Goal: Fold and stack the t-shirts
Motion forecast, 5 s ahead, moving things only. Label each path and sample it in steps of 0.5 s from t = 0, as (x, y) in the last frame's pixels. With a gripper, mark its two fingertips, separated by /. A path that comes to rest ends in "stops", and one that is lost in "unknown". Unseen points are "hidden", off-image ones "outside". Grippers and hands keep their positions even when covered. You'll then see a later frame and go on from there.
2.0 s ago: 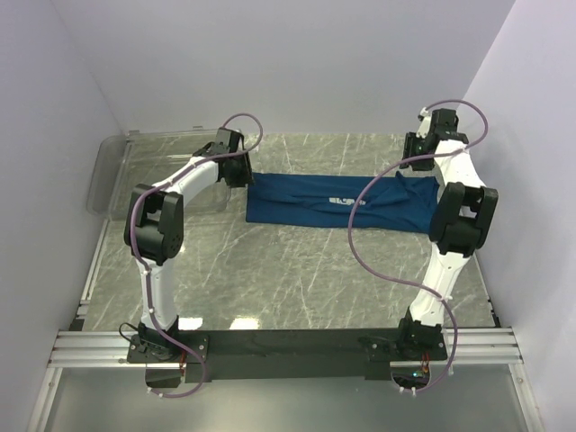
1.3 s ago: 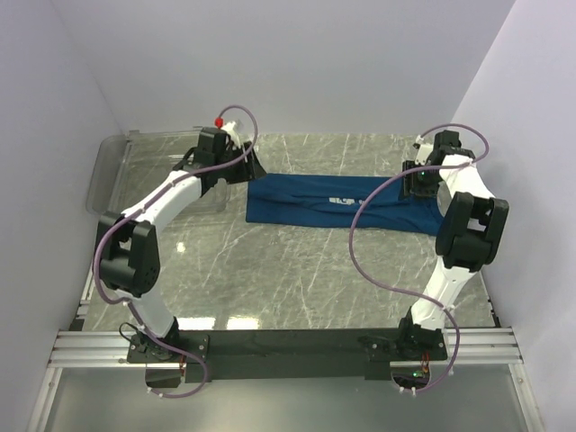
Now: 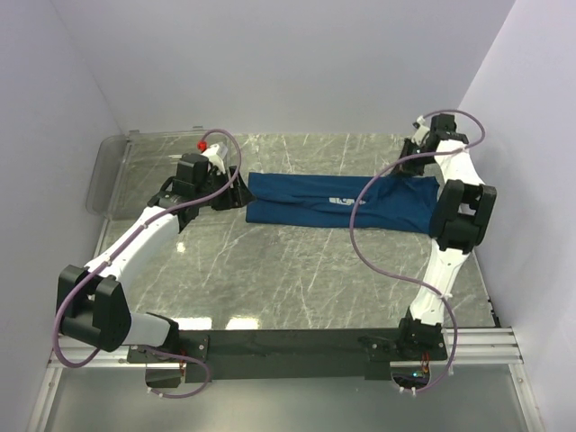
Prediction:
blue t-shirt with white print: (348, 202) (348, 202) (348, 202) (348, 202) (348, 202) (348, 202) (347, 205) (347, 206) (346, 208) (346, 215) (347, 224)
robot's left gripper: (239, 200)/(254, 198) (236, 205)/(252, 202) (242, 228)/(257, 225) (248, 214)/(260, 211) (246, 215)/(255, 214) (251, 216)/(251, 216) (247, 223)/(247, 223) (247, 225)/(247, 225) (245, 227)/(245, 227) (240, 244)/(240, 244) (246, 258)/(246, 258)
robot's right gripper: (390, 176)/(390, 176) (377, 181)/(389, 184) (434, 213)/(450, 214) (426, 223)/(441, 223) (426, 224)/(441, 224) (430, 225)/(445, 226) (431, 224)/(447, 225) (422, 230)/(433, 231) (433, 227)/(433, 227) (440, 220)/(440, 220) (444, 227)/(444, 227)

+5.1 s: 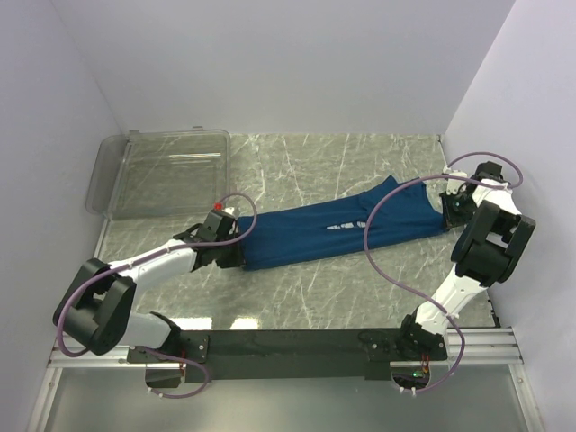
robot's left gripper: (245, 263)/(246, 263) (235, 266)/(250, 262) (250, 255)/(260, 252) (254, 258)/(260, 256) (254, 260)/(259, 258) (258, 259)/(258, 259) (261, 259)/(261, 259) (262, 259)/(262, 259) (259, 261)/(259, 261) stops
robot's right gripper: (444, 228)/(444, 228) (443, 228)/(450, 227) (442, 222)/(449, 222) (440, 224)/(447, 223) (440, 224)/(447, 224) (440, 224)/(447, 223) (437, 229)/(444, 228) (442, 228)/(442, 228) (447, 219)/(454, 219) (440, 224)/(443, 223) (445, 222)/(445, 222)

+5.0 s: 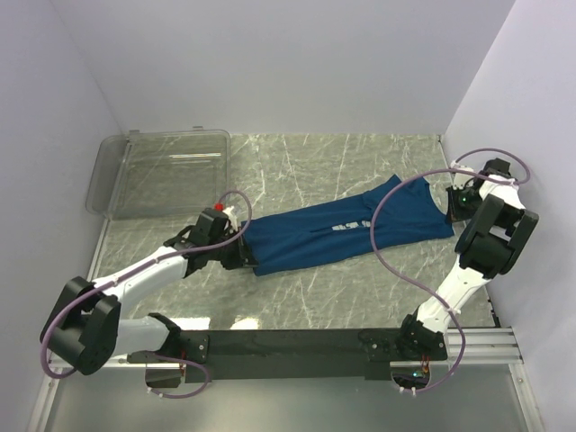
blue t-shirt with white print: (351, 228) (351, 231) (352, 235) (354, 238) (354, 238) (354, 238) (351, 240) (338, 247) (325, 254) stops
robot's left gripper: (258, 263)/(258, 263) (254, 276)/(254, 276) (257, 288)/(257, 288) (247, 289)/(259, 285) (250, 253)/(267, 248) (246, 240)/(260, 235) (250, 239)/(250, 239) (235, 267)/(235, 267) (236, 243)/(253, 237) (315, 191)/(329, 192) (331, 200)/(346, 201)
robot's right gripper: (446, 222)/(446, 222) (452, 229)/(452, 229) (458, 234)/(458, 234) (456, 236)/(463, 235) (447, 229)/(455, 228) (422, 229)/(430, 228) (418, 231)/(426, 230) (415, 235)/(423, 234) (410, 236)/(417, 235) (406, 234)/(413, 235) (407, 232)/(414, 233)

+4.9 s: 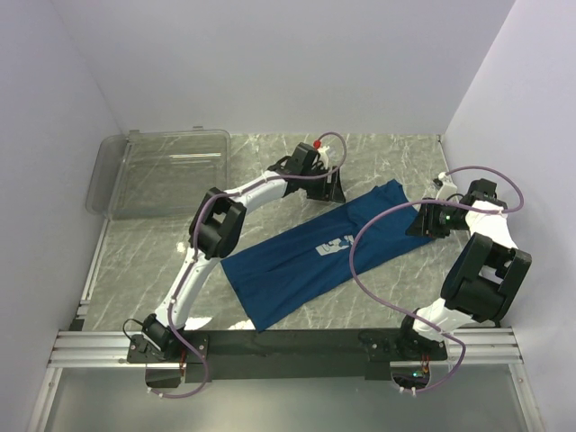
blue t-shirt with white print: (325, 254) (325, 254) (325, 254) (326, 253) (308, 233) (294, 226) stops
robot's left gripper: (329, 201)/(344, 202) (337, 204)/(351, 204) (345, 210)/(352, 210) (347, 210)/(347, 210) (314, 185)/(314, 185) (286, 182)/(286, 182) (278, 170)/(290, 165) (265, 163)/(288, 159) (216, 216)/(240, 210) (214, 253)/(236, 245) (217, 267)/(239, 258)
robot's right gripper: (406, 232)/(414, 233) (407, 232)/(414, 233) (407, 231)/(414, 233) (407, 231)/(414, 233) (406, 231)/(414, 233) (398, 231)/(405, 232) (379, 229)/(386, 229) (364, 230)/(371, 229) (332, 247)/(338, 245) (326, 241)/(334, 240) (341, 204)/(349, 207)

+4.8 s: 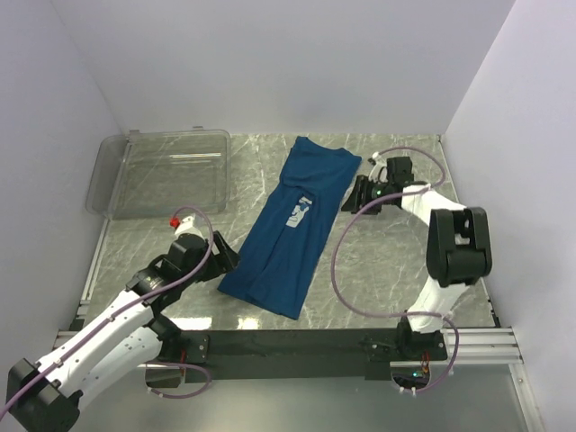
blue t-shirt with white print: (292, 227) (292, 227) (293, 227) (299, 226) (315, 223) (327, 223) (326, 231) (324, 236) stops
robot's left gripper: (217, 266)/(239, 257) (218, 268)/(240, 259) (217, 268)/(240, 260) (223, 269)/(245, 261) (234, 271)/(257, 266) (256, 266)/(271, 264) (270, 284)/(270, 284) (258, 297)/(276, 294) (256, 262)/(279, 264) (245, 276)/(270, 274) (252, 267)/(276, 271)
robot's right gripper: (341, 209)/(349, 212) (335, 198)/(342, 203) (337, 202)/(337, 203) (350, 204)/(350, 204) (377, 187)/(382, 190) (381, 211)/(391, 212) (374, 224)/(383, 223) (368, 234)/(377, 230) (338, 275)/(343, 249) (332, 309)/(328, 280) (336, 319)/(330, 289)

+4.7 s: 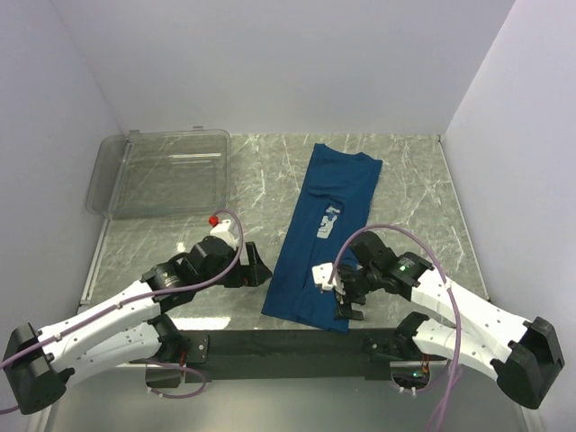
blue t-shirt with white print: (324, 236) (324, 236) (324, 236) (324, 236) (324, 236) (324, 236) (324, 236) (324, 236) (325, 232) (329, 225) (333, 217)
robot's left gripper: (245, 273)/(271, 273) (260, 268)/(283, 279) (260, 279)/(283, 293) (257, 289)/(282, 297) (256, 303)/(277, 306) (268, 303)/(285, 305) (263, 309)/(280, 308) (276, 312)/(277, 312) (279, 306)/(279, 306) (290, 284)/(290, 284) (298, 249)/(298, 249)
robot's right gripper: (333, 318)/(327, 288) (342, 322)/(335, 292) (345, 325)/(335, 296) (339, 336)/(326, 307) (331, 335)/(323, 310) (327, 335)/(321, 312) (325, 328)/(322, 312) (322, 322)/(321, 314) (328, 305)/(328, 305) (337, 297)/(337, 297) (345, 258)/(345, 258)

